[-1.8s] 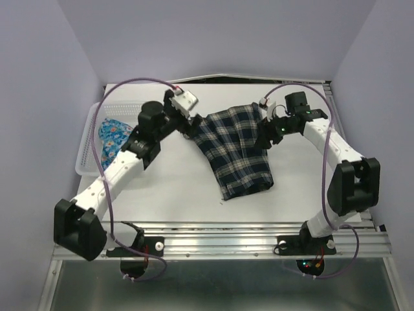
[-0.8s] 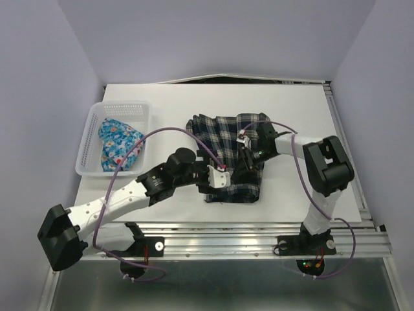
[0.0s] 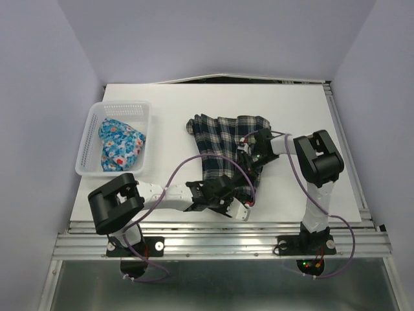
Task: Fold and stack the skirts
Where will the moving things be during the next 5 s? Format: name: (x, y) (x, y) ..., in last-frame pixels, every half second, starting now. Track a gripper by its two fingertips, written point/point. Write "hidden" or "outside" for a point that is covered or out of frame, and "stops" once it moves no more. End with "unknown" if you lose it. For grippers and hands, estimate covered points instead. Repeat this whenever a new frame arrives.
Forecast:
dark plaid skirt: (230, 154) (230, 154) (229, 162) (233, 170) (233, 173) (231, 172) (230, 170) (231, 168) stops
robot's left gripper: (226, 192)/(223, 203) (228, 194)/(227, 195) (227, 201)/(227, 201) (239, 204)/(239, 204) (236, 181)/(236, 182) (235, 157)/(235, 158) (231, 148)/(231, 148) (230, 150)/(230, 150) (230, 146)/(230, 152) (229, 132)/(231, 153) (210, 106)/(223, 125)
robot's right gripper: (232, 183)/(235, 185) (232, 183)/(235, 185) (227, 155)/(235, 156) (232, 138)/(240, 135) (231, 154)/(234, 152) (231, 158)/(232, 157) (230, 158)/(231, 158) (230, 158)/(231, 158) (232, 131)/(238, 129) (260, 114)/(266, 114) (258, 131)/(261, 130)

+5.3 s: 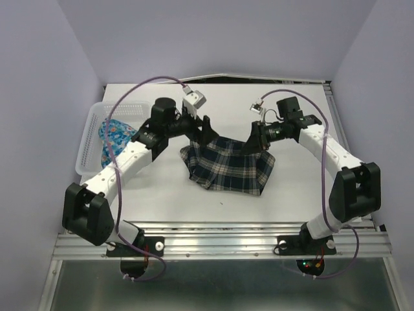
dark plaid skirt: (230, 166) (231, 164) (235, 150) (235, 147) (235, 145) (275, 121) (288, 103) stops
robot's left gripper: (206, 124)/(219, 135) (218, 159)/(225, 157) (214, 133)/(225, 135) (171, 100)/(192, 101) (162, 113)/(183, 113) (164, 117)/(186, 117) (163, 118)/(184, 120) (163, 118)/(184, 120) (145, 99)/(166, 104) (103, 135)/(126, 136) (113, 150)/(131, 147)
robot's right gripper: (239, 153)/(241, 152) (240, 160)/(243, 160) (245, 137)/(252, 136) (225, 140)/(245, 134) (229, 157)/(248, 152) (267, 131)/(284, 129) (281, 114)/(297, 111) (277, 102)/(295, 100) (294, 76)/(316, 70) (277, 138)/(294, 135) (276, 137)/(293, 134)

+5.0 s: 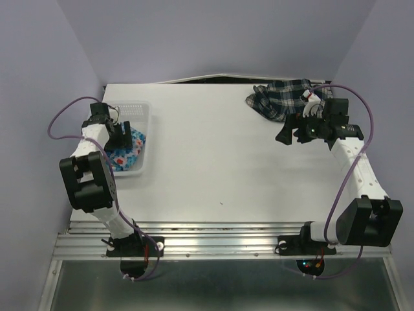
blue floral skirt: (120, 144) (111, 130) (169, 101) (228, 166) (228, 166) (228, 166) (228, 166) (226, 162) (225, 156) (231, 158) (237, 159)
robot's left gripper: (113, 150)/(131, 147) (111, 114)/(111, 114) (172, 87)/(173, 88) (182, 132)/(197, 145) (157, 129)/(174, 133) (154, 126)/(172, 131) (153, 127)/(171, 132) (153, 127)/(171, 133) (183, 159)/(187, 177) (200, 191)/(198, 199) (204, 193)/(200, 206)
robot's right gripper: (276, 137)/(293, 134) (276, 135)/(293, 131) (276, 129)/(293, 127) (265, 144)/(279, 139) (229, 191)/(235, 181) (220, 194)/(227, 186) (220, 192)/(226, 187) (220, 189)/(220, 189) (249, 133)/(249, 133) (266, 153)/(266, 153) (272, 150)/(272, 150)

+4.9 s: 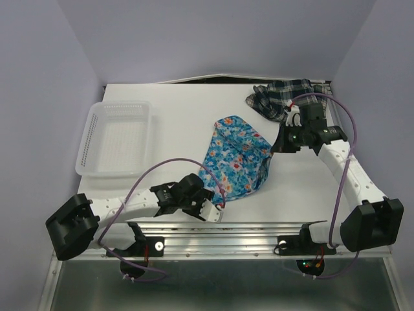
blue floral skirt: (237, 159) (237, 159) (237, 159) (237, 151) (226, 119) (230, 97) (235, 91) (229, 143) (228, 151) (228, 152) (216, 171)
robot's left gripper: (204, 193)/(200, 205) (208, 191)/(205, 201) (213, 190)/(211, 196) (206, 184)/(206, 184) (193, 104)/(193, 104) (182, 79)/(182, 79) (176, 81)/(176, 81) (187, 172)/(188, 193) (195, 154)/(202, 166) (195, 151)/(203, 154) (199, 144)/(205, 147)
robot's right gripper: (272, 150)/(272, 150) (272, 149)/(272, 149) (273, 147)/(273, 147) (274, 137)/(274, 137) (277, 72)/(277, 72) (274, 50)/(274, 50) (277, 62)/(277, 62) (277, 161)/(292, 148) (273, 146)/(280, 141) (267, 157)/(268, 155) (249, 194)/(249, 189)

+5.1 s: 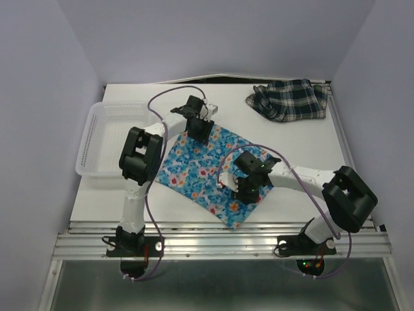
blue floral skirt: (214, 174) (219, 170) (219, 170) (218, 170) (215, 167) (212, 163) stops
robot's left gripper: (201, 140)/(208, 144) (221, 128)/(228, 134) (198, 123)/(206, 129) (199, 145)/(205, 149) (208, 128)/(216, 134) (178, 121)/(185, 133) (167, 161)/(173, 173) (163, 172)/(167, 185) (169, 196)/(167, 207) (176, 198)/(173, 208) (178, 202)/(177, 207)
robot's right gripper: (245, 203)/(244, 197) (238, 161)/(243, 151) (259, 167)/(265, 160) (268, 180)/(270, 175) (250, 191)/(253, 183) (263, 196)/(264, 186) (263, 207)/(262, 197) (258, 204)/(258, 200) (256, 199)/(256, 199) stops

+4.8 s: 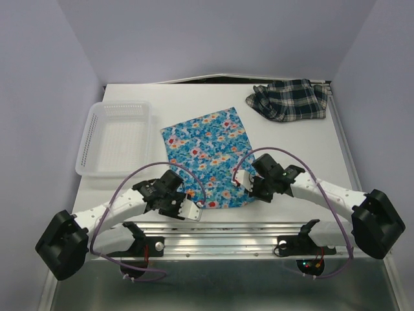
blue floral skirt: (211, 162) (213, 161) (218, 165) (221, 177) (219, 175) (217, 172) (216, 170) (216, 170) (215, 170) (216, 154) (214, 149)
robot's left gripper: (177, 201)/(174, 211) (179, 199)/(179, 199) (180, 195)/(180, 195) (176, 183)/(176, 183) (172, 168)/(172, 168) (172, 168)/(172, 168) (169, 153)/(175, 161) (178, 145)/(182, 149) (179, 153)/(182, 157) (179, 152)/(182, 161) (179, 176)/(176, 185)
robot's right gripper: (256, 198)/(256, 198) (259, 198)/(259, 198) (268, 188)/(268, 188) (262, 160)/(262, 160) (255, 142)/(255, 142) (246, 141)/(246, 141) (236, 136)/(246, 120) (241, 146)/(250, 136) (249, 173)/(255, 166) (238, 133)/(245, 122) (216, 150)/(221, 142)

